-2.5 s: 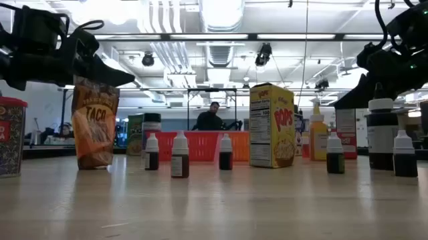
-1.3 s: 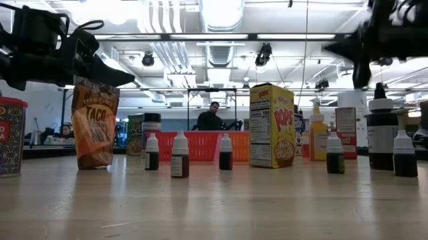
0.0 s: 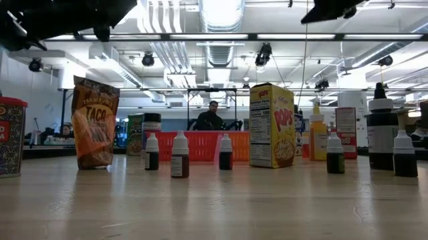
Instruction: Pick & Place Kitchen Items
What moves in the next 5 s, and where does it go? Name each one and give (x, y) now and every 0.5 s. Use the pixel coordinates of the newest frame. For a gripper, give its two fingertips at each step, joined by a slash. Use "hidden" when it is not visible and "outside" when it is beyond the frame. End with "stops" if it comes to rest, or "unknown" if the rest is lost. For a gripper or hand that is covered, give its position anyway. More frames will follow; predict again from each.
small red cereal box: (346, 133) (346, 133) (346, 133) (346, 133) (346, 133) (346, 133) (346, 133) (346, 133) (347, 132) (346, 127) (343, 115)
robot's left gripper: (137, 3)/(137, 3) (137, 4)/(137, 3) (144, 9)/(144, 9) (146, 20)/(146, 20) (147, 25)/(147, 25) (147, 30)/(147, 30) (147, 31)/(147, 31) (146, 35)/(146, 35) (146, 36)/(146, 36) stops
robot's right gripper: (301, 28)/(301, 28) (329, 56)/(329, 56) (315, 74)/(315, 74) (330, 73)/(331, 73) (333, 72)/(352, 71) (333, 86)/(361, 84) (334, 108)/(359, 106) (330, 123)/(355, 124) (333, 133)/(362, 133) (338, 137)/(357, 138) (335, 132)/(349, 133)

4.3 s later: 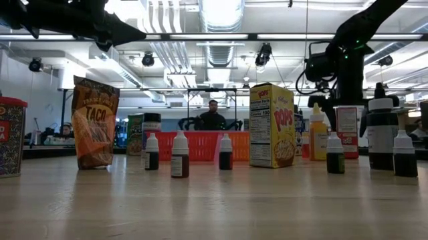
small red cereal box: (347, 132) (344, 120) (342, 107) (312, 62) (284, 63) (271, 75) (257, 88) (244, 100) (244, 109) (243, 118) (243, 130)
robot's right gripper: (336, 137)/(360, 138) (339, 136)/(354, 137) (331, 110)/(345, 110) (302, 62)/(312, 65) (274, 62)/(281, 67) (257, 79)/(263, 82) (246, 87)/(249, 89) (240, 103)/(241, 105) (239, 115)/(239, 115) (240, 122)/(240, 123) (243, 131)/(242, 132)

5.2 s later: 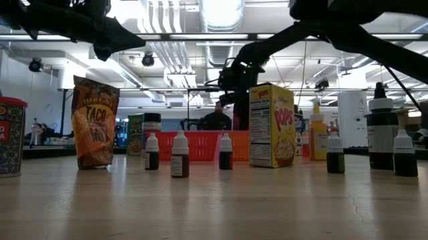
robot's right gripper: (242, 136)/(241, 136) (240, 138)/(239, 137) (239, 133)/(238, 132) (245, 110)/(245, 110) (276, 86)/(272, 84) (301, 91)/(294, 87) (288, 92)/(282, 87) (289, 98)/(281, 95) (291, 103)/(283, 102) (297, 106)/(286, 105) (301, 114)/(289, 114)

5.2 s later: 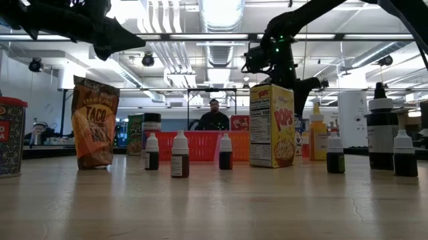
blue Frosted Flakes box: (290, 135) (289, 135) (288, 135) (291, 135) (288, 132) (274, 111) (261, 91) (252, 84) (245, 101) (245, 122) (247, 130)
robot's right gripper: (300, 116)/(288, 116) (297, 119)/(284, 118) (294, 114)/(283, 112) (298, 126)/(288, 125) (300, 133)/(292, 133) (302, 128)/(297, 129) (278, 94)/(274, 94) (260, 82)/(258, 81) (252, 102)/(250, 101) (251, 121)/(250, 120) (254, 131)/(252, 130)

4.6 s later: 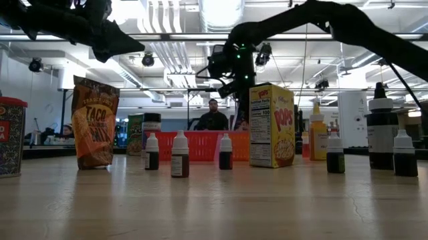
robot's left gripper: (145, 49)/(145, 49) (144, 51)/(144, 51) (144, 51)/(144, 51) (144, 51)/(144, 51) (144, 51)/(144, 50) (144, 51)/(144, 50) (143, 55)/(143, 55) (143, 56)/(143, 55) (136, 63)/(137, 62) (117, 72)/(120, 71) (100, 89)/(105, 91)
robot's right gripper: (253, 124)/(251, 123) (254, 131)/(252, 130) (254, 131)/(252, 129) (253, 129)/(250, 127) (247, 107)/(245, 105) (243, 65)/(243, 64) (234, 37)/(232, 38) (239, 33)/(237, 35) (247, 47)/(246, 48) (230, 55)/(229, 56) (230, 61)/(229, 62)

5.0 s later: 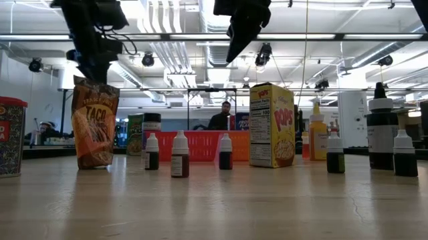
robot's left gripper: (100, 89)/(105, 91) (135, 98)/(132, 100) (140, 99)/(136, 102) (131, 98)/(127, 102) (144, 92)/(140, 98) (140, 84)/(140, 95) (152, 92)/(150, 95) (146, 102)/(143, 103) (148, 99)/(145, 101) stops
robot's right gripper: (230, 61)/(229, 62) (230, 61)/(230, 62) (237, 63)/(235, 65) (237, 64)/(235, 65) (237, 64)/(235, 65) (240, 65)/(239, 66) (241, 65)/(239, 66) (240, 62)/(239, 64) (241, 57)/(239, 60) stops

